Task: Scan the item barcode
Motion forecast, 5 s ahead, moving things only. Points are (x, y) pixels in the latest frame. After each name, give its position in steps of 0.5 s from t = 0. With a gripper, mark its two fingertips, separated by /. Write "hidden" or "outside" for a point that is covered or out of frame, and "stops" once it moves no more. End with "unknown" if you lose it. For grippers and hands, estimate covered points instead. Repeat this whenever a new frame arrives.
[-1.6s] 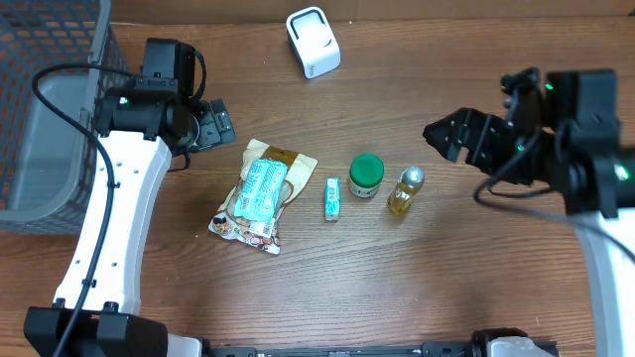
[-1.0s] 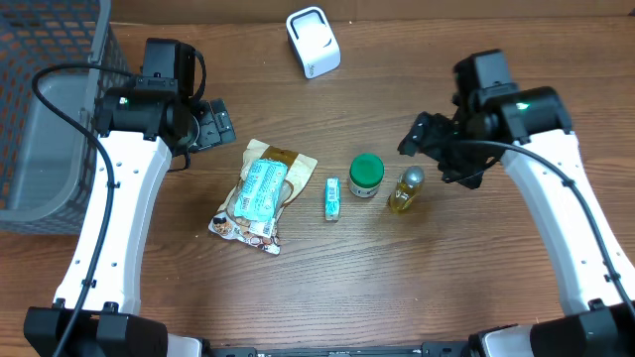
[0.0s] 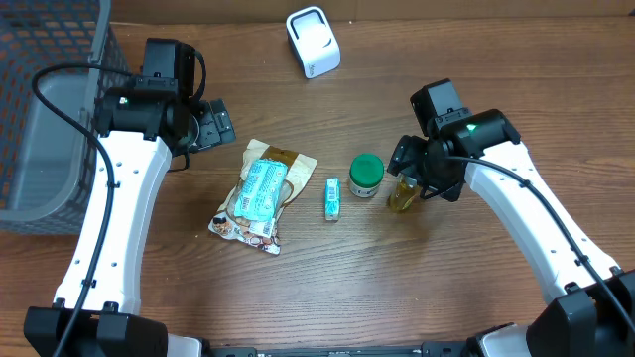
yellow bottle with silver cap: (405, 190) (406, 190) (407, 190) (409, 190) (409, 190) (409, 190) (409, 190) (409, 191) (409, 193) (396, 194) (368, 198)
robot's right gripper: (397, 170)/(433, 185) (397, 179)/(430, 193) (402, 182)/(424, 189) (403, 182)/(428, 187) (399, 182)/(429, 188) (401, 184)/(427, 188) (400, 181)/(426, 185) (401, 181)/(424, 186) (411, 187)/(424, 189) (408, 177)/(419, 180) (383, 187)/(387, 188)

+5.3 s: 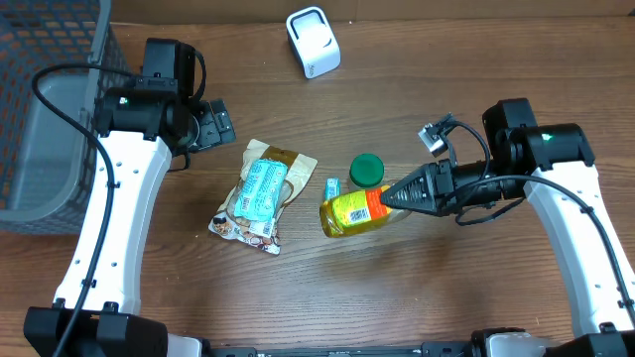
yellow bottle with silver cap: (364, 209) (365, 218) (365, 222) (365, 223) (364, 219) (363, 211) (369, 196) (382, 172) (393, 136) (379, 60) (317, 18)
robot's right gripper: (384, 199)/(388, 200) (385, 208)/(387, 208) (385, 211)/(387, 211) (385, 212)/(387, 212) (384, 206)/(386, 206) (383, 202)/(385, 201) (385, 192)/(391, 194) (393, 171)/(401, 175) (413, 128)/(423, 133) (375, 58)/(389, 58) (332, 13)/(341, 9)

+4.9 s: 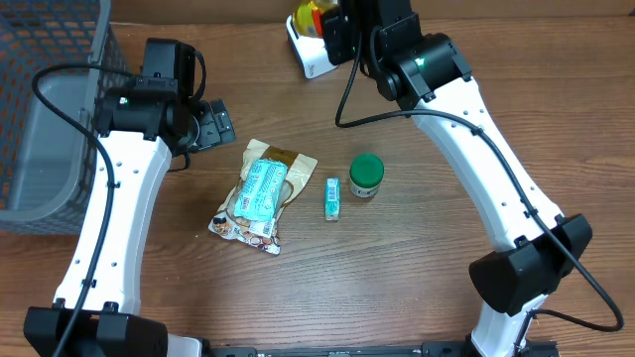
yellow bottle with silver cap: (317, 18) hidden hidden (306, 14) (307, 12) hidden hidden (464, 136) stops
robot's right gripper: (334, 22)/(342, 19) (320, 18)/(329, 12) (326, 11)/(333, 5) (311, 17)/(316, 11) (309, 24)/(313, 18) (382, 20)/(391, 14) (479, 80)/(490, 80) (463, 128)/(481, 130) (452, 125)/(492, 130) (452, 101)/(501, 108) (408, 92)/(448, 101)

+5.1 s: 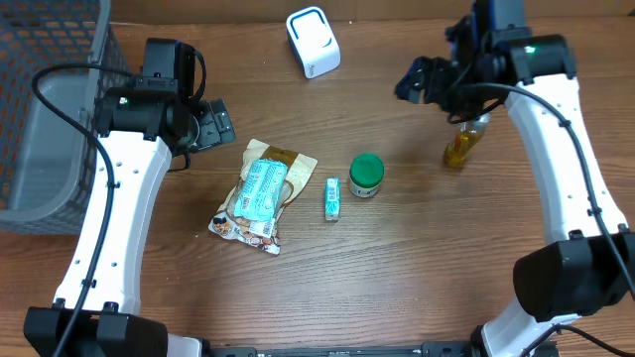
white jar with green lid: (366, 176) (366, 176) (366, 176) (366, 176) (366, 176) (365, 176) (365, 176) (366, 176) (368, 177) (374, 181) (383, 182)
robot's right gripper: (396, 97)/(434, 108) (356, 130)/(395, 144) (343, 135)/(389, 151) (345, 141)/(391, 156) (342, 149)/(386, 165) (341, 159)/(384, 174) (346, 163)/(390, 177) (348, 166)/(386, 176) (360, 174)/(394, 182) (365, 179)/(393, 181) (378, 181)/(407, 181)

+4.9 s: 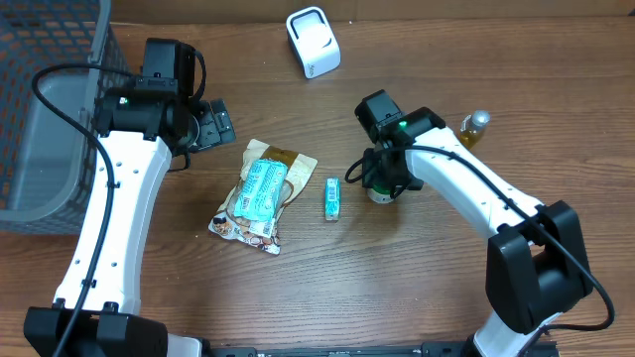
robot's right gripper: (376, 182)/(404, 182) (375, 180)/(417, 185) (379, 182)/(405, 186) (380, 186)/(405, 182) (366, 181)/(412, 176) (366, 179)/(411, 176) (367, 185)/(411, 183) (370, 186)/(413, 184) (377, 187)/(406, 185) (373, 187)/(410, 185) (376, 188)/(404, 187)

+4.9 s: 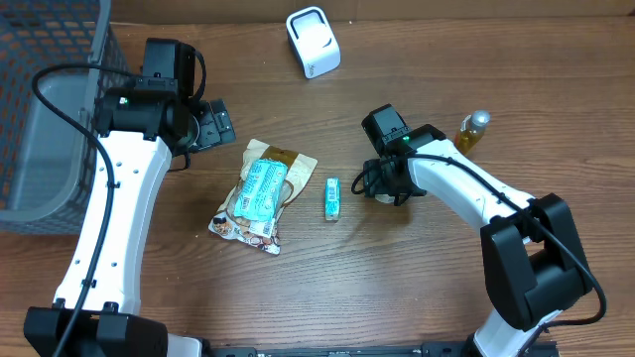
white jar with green lid: (389, 182) (389, 182) (389, 182) (389, 182) (389, 182) (389, 184) (389, 187) (380, 196) (368, 220) (356, 235) (346, 237)
robot's right gripper: (375, 188)/(405, 186) (377, 188)/(404, 187) (377, 188)/(404, 187) (377, 188)/(404, 187) (377, 188)/(404, 187) (373, 185)/(405, 184) (379, 184)/(404, 183) (367, 200)/(394, 201) (352, 224)/(379, 230) (340, 229)/(366, 239) (331, 229)/(356, 244)

